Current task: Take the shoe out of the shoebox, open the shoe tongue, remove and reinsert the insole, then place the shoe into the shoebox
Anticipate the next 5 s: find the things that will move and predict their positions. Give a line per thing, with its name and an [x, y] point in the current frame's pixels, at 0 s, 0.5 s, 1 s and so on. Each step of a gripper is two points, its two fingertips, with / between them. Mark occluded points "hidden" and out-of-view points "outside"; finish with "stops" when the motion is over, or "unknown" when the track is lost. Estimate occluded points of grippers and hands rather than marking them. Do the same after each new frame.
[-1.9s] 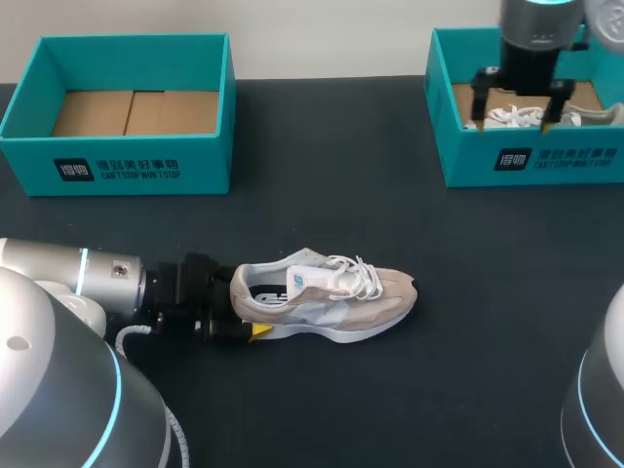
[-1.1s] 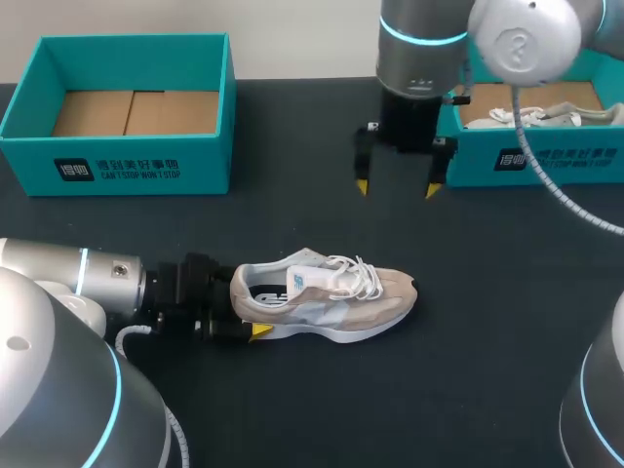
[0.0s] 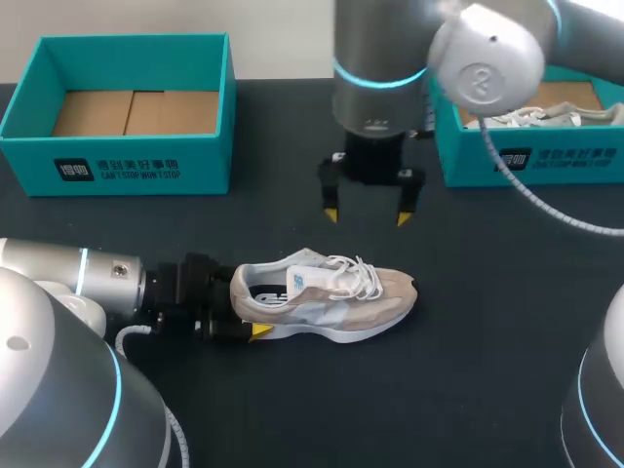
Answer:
robot's right gripper: [339, 222]/[395, 225] [299, 249]/[355, 250] [285, 267]/[340, 262] [277, 278]/[330, 269] [270, 292]/[322, 279] [282, 298]/[329, 280] [300, 298]/[344, 277] [314, 293]/[358, 270] [338, 274]/[367, 260] [351, 264]/[352, 264] [379, 272]/[386, 270]

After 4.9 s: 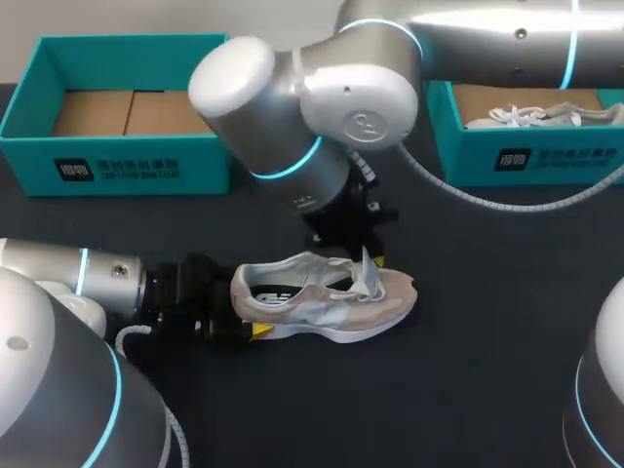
robot's right gripper: [376, 269]/[378, 269] [389, 278]/[408, 275] [390, 290]/[430, 285] [374, 261]/[417, 255] [318, 229]/[365, 215] [263, 246]/[309, 208] [270, 252]/[279, 240] [275, 245]/[275, 245] [277, 276]/[277, 276] [286, 286]/[286, 286] [299, 296]/[299, 295]

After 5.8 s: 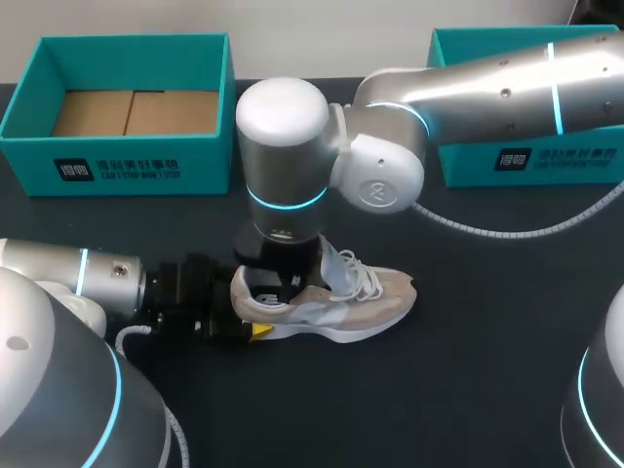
black insole with white logo: [316, 298] [316, 297] [315, 288] [306, 281] [295, 275] [286, 273] [285, 274] [285, 274] [284, 274] [284, 273] [279, 260]
robot's right gripper: [296, 306]/[298, 300] [300, 302]/[300, 302] [315, 282]/[315, 281] [308, 266]/[308, 266] [281, 249]/[281, 248] [269, 266]/[275, 251] [267, 271]/[288, 235] [254, 264]/[275, 230] [258, 268]/[268, 247] [252, 274]/[256, 262] [250, 267]/[250, 266]

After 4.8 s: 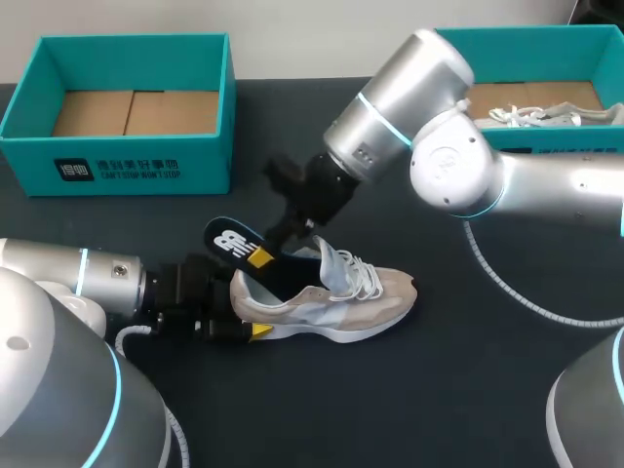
black insole with white logo: [284, 273] [273, 241] [261, 209] [254, 180] [264, 171] [278, 177] [291, 179] [308, 186] [324, 198] [333, 208] [328, 213]
robot's right gripper: [253, 269]/[254, 265] [234, 236]/[234, 235] [224, 200]/[225, 200] [221, 155]/[221, 154] [239, 139]/[239, 139] [261, 145]/[261, 145] [274, 139]/[275, 139] [292, 143]/[292, 144] [314, 156]/[314, 157] [316, 164]/[316, 164] [305, 172]/[306, 172]

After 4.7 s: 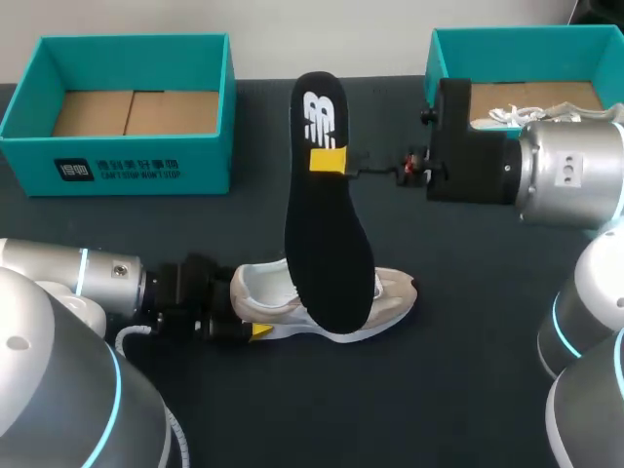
robot's left gripper: [268, 291]/[271, 331] [268, 291]/[271, 331] [268, 291]/[271, 331] [268, 291]/[271, 331] [267, 291]/[270, 331] [257, 287]/[258, 331] [249, 282]/[248, 326] [243, 278]/[241, 322] [237, 270]/[233, 312] [236, 277]/[232, 317] [234, 276]/[228, 310]

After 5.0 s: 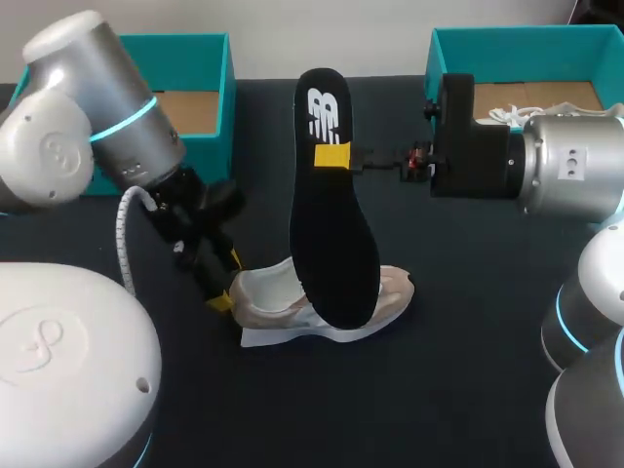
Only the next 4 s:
beige and white sneaker: [321, 299] [321, 299] [321, 299] [321, 299] [321, 299] [321, 299] [321, 299] [320, 299] [304, 278]
robot's left gripper: [234, 276]/[228, 310] [237, 275]/[235, 316] [246, 273]/[247, 317] [254, 269]/[256, 312] [277, 247]/[283, 288] [296, 257]/[303, 295] [311, 272]/[315, 293] [310, 285]/[310, 286] [305, 266]/[304, 267]

